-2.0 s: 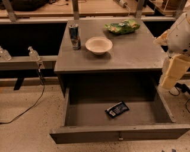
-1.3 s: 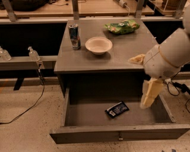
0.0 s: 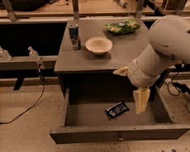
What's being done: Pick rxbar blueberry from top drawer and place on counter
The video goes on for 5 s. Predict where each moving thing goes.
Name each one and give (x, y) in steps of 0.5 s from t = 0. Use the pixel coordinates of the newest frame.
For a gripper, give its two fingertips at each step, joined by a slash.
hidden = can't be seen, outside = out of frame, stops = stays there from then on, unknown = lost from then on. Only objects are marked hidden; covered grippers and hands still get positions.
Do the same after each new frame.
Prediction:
dark blue rxbar blueberry bar: (117, 109) (117, 109) (117, 109) (117, 109) (117, 109) (117, 109) (117, 109) (117, 110) (116, 104) (122, 91) (124, 79)
white robot gripper with yellow fingers: (113, 72)/(138, 113) (109, 83)/(136, 118) (109, 90)/(134, 121) (109, 95)/(131, 121) (110, 100)/(128, 121) (110, 103)/(126, 121) (110, 104)/(123, 118) (111, 105)/(121, 116) (110, 100)/(119, 110) (115, 86)/(125, 99) (117, 74)/(127, 88)

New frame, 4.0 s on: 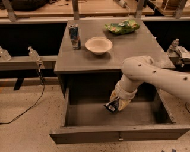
dark blue rxbar blueberry bar: (116, 104) (122, 91) (124, 79) (124, 69) (124, 64) (124, 61) (125, 58) (128, 55) (128, 54) (136, 48) (144, 46)
white robot gripper with yellow fingers: (110, 100)/(119, 110) (115, 86)/(125, 99) (117, 74)/(127, 88) (118, 62)/(127, 77) (119, 57)/(127, 71) (121, 54)/(126, 67) (123, 52)/(126, 64) (126, 47)/(129, 60) (126, 47)/(129, 59) (134, 43)/(135, 53) (142, 42)/(142, 50)

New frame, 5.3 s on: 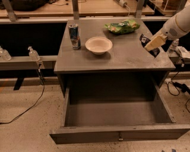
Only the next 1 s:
dark blue rxbar blueberry bar: (150, 46) (148, 47) (140, 57)
white robot gripper with yellow fingers: (147, 43)/(146, 49) (147, 42)/(145, 49) (148, 42)/(143, 54)

